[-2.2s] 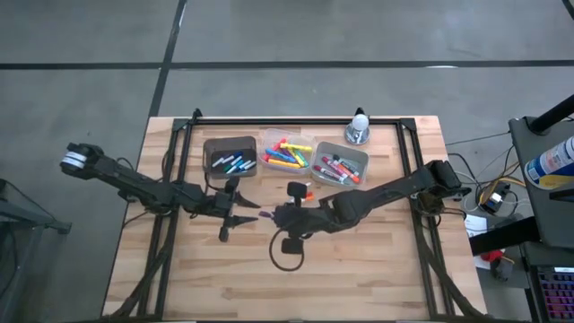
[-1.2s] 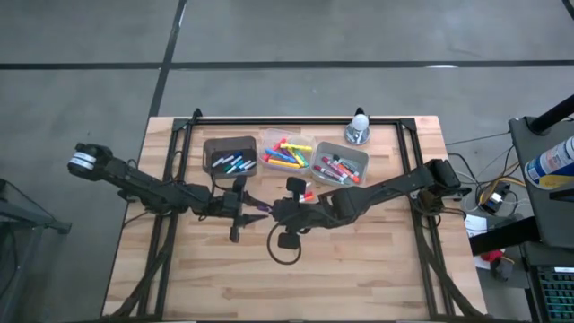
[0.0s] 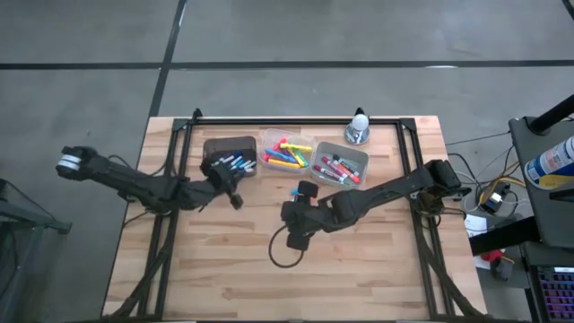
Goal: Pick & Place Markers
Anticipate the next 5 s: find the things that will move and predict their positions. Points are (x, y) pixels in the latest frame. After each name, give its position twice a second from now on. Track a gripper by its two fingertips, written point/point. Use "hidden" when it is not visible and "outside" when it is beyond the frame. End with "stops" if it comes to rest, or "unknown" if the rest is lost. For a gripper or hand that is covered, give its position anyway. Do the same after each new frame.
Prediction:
orange-capped marker: (302, 200) (302, 200) (302, 200) (302, 200) (302, 200) (302, 200) (302, 200) (302, 200) (302, 201) (301, 210) (295, 212)
robot's left gripper: (245, 169)/(247, 172) (232, 149)/(234, 151) (232, 153)/(234, 155) (237, 156)/(244, 161) (257, 181)/(256, 189) (253, 211)/(248, 222) (252, 213)/(247, 225) (252, 213)/(247, 224) (252, 213)/(247, 224) (252, 213)/(247, 224) (254, 210)/(251, 222)
robot's right gripper: (285, 219)/(287, 208) (285, 220)/(288, 209) (286, 220)/(288, 209) (290, 220)/(291, 209) (301, 219)/(300, 209) (303, 211)/(302, 202) (305, 208)/(304, 199) (307, 207)/(307, 198) (307, 208)/(307, 202) (307, 211)/(307, 210) (297, 217)/(297, 216)

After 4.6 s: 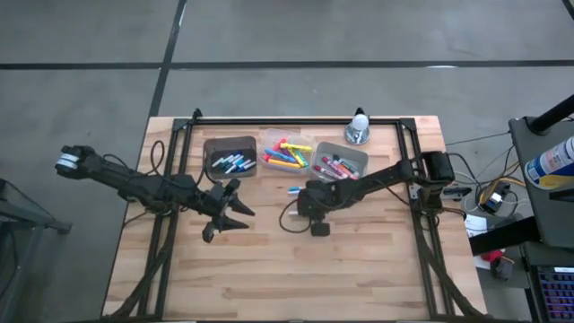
orange-capped marker: (300, 213) (294, 212) (288, 211) (281, 211) (276, 211) (270, 212) (260, 203) (244, 182) (228, 161) (226, 162) hidden
robot's left gripper: (252, 213)/(247, 224) (255, 210)/(252, 222) (260, 205)/(258, 217) (266, 208)/(265, 219) (269, 208)/(268, 218) (268, 212)/(268, 214) (266, 207)/(266, 209) (241, 172)/(242, 173) (228, 160)/(229, 161) (228, 160)/(231, 162) (235, 159)/(241, 164)
robot's right gripper: (306, 213)/(306, 212) (294, 218)/(293, 216) (283, 219)/(283, 218) (281, 216)/(281, 214) (280, 216)/(280, 214) (280, 216)/(280, 213) (281, 219)/(280, 212) stops

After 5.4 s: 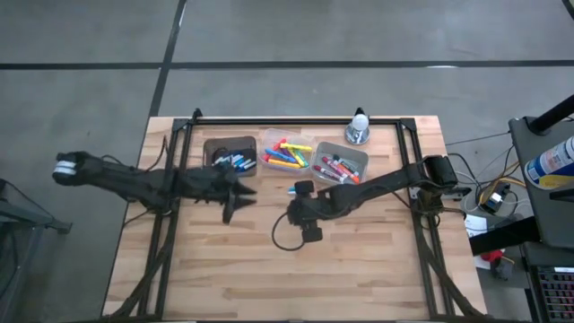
robot's left gripper: (255, 189)/(256, 197) (253, 221)/(250, 231) (253, 221)/(251, 231) (253, 221)/(251, 231) (254, 220)/(251, 230) (254, 221)/(251, 230) (254, 220)/(251, 230) (253, 220)/(251, 230) (253, 220)/(251, 230) (254, 220)/(251, 230) (254, 215)/(252, 226)
robot's right gripper: (295, 220)/(294, 209) (301, 202)/(301, 192) (300, 197)/(300, 188) (302, 199)/(301, 190) (300, 201)/(300, 193) (300, 206)/(300, 204) (297, 210)/(297, 210) (296, 220)/(296, 217) (295, 220)/(297, 212) (297, 220)/(297, 218) (290, 217)/(291, 216)

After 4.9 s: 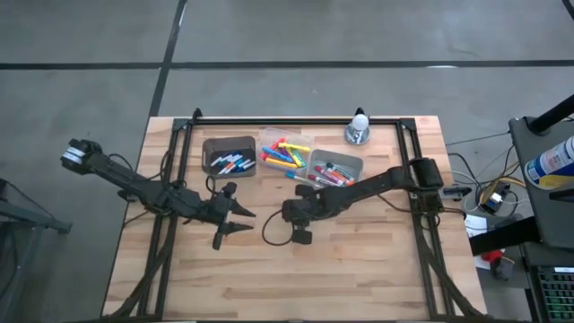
pink-capped marker: hidden hidden hidden (276, 212) (272, 213) (269, 214) (270, 214) (270, 214) (270, 212) (267, 208) (255, 186)
robot's left gripper: (254, 216)/(252, 226) (258, 217)/(257, 227) (261, 208)/(261, 219) (263, 207)/(263, 218) (264, 209)/(264, 216) (265, 213)/(265, 216) (265, 215)/(265, 217) (266, 211)/(266, 218) (266, 210)/(266, 216) (266, 211)/(266, 212) (251, 186)/(252, 187)
robot's right gripper: (294, 218)/(294, 217) (282, 215)/(282, 214) (277, 217)/(277, 216) (274, 216)/(274, 214) (273, 216)/(273, 214) (273, 216)/(273, 215) (273, 216)/(273, 215) (272, 216)/(272, 214) (271, 216)/(271, 214) (271, 216)/(271, 213) (276, 221)/(276, 208)

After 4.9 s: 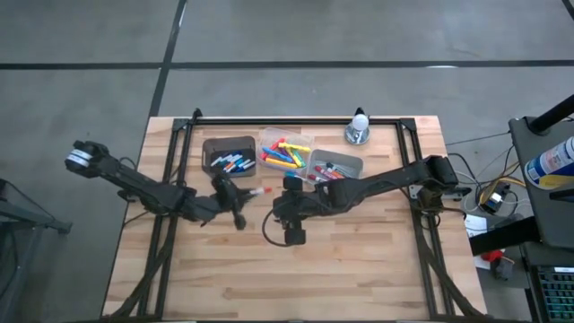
pink-capped marker: (260, 191) (236, 164) (232, 161) (231, 161) (231, 160) (231, 160) (231, 160) (231, 160) hidden hidden hidden
robot's left gripper: (257, 194)/(258, 195) (236, 164)/(237, 165) (233, 158)/(235, 159) (231, 155)/(237, 158) (257, 179)/(258, 187) (271, 191)/(271, 199) (291, 184)/(291, 193) (299, 182)/(299, 190) (296, 175)/(296, 183) (294, 175)/(294, 175) (294, 173)/(294, 173)
robot's right gripper: (275, 221)/(275, 208) (277, 221)/(277, 207) (278, 220)/(278, 207) (278, 221)/(278, 208) (296, 226)/(296, 214) (317, 244)/(317, 233) (334, 260)/(334, 250) (338, 266)/(338, 255) stops

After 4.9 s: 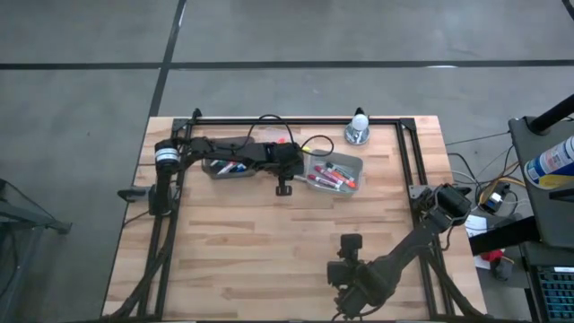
blue-capped marker: (296, 178) (297, 178) (298, 178) (296, 177) (296, 177) (296, 178) (297, 178) (284, 188) (268, 199) stops
robot's left gripper: (294, 173)/(294, 173) (293, 173)/(293, 173) (293, 177)/(293, 177) (292, 176)/(292, 176) (290, 173)/(290, 179) (288, 174)/(288, 181) (288, 178)/(288, 179) (273, 185)/(273, 185) (254, 176)/(254, 176) (263, 186)/(265, 191) (267, 193)/(270, 199)

